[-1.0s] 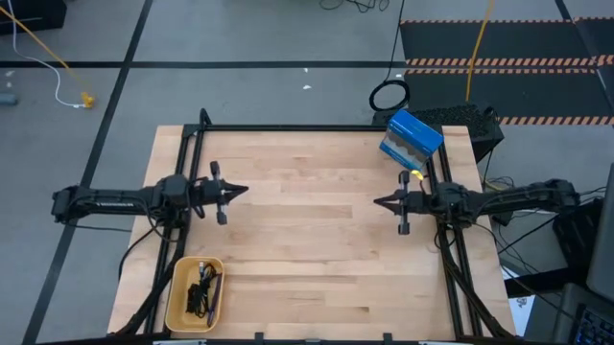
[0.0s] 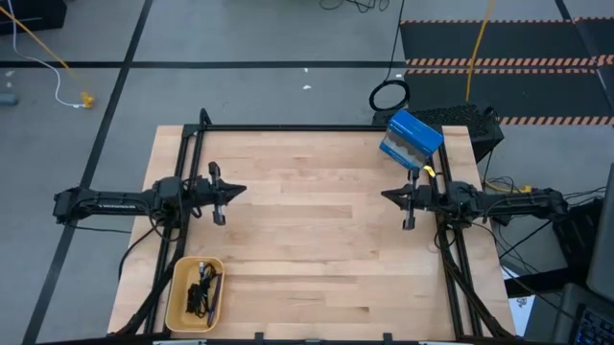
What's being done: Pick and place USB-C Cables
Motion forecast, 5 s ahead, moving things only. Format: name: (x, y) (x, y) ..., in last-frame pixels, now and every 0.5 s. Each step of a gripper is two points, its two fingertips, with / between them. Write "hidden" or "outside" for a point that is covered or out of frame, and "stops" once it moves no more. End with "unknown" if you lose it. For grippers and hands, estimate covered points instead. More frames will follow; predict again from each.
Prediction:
robot's left gripper: (247, 189)/(247, 189) (247, 189)/(247, 189) (248, 191)/(248, 191) (248, 190)/(248, 191) (248, 189)/(248, 191) (248, 192)/(248, 193) (249, 196)/(249, 196) (244, 202)/(244, 202) (243, 207)/(243, 208) stops

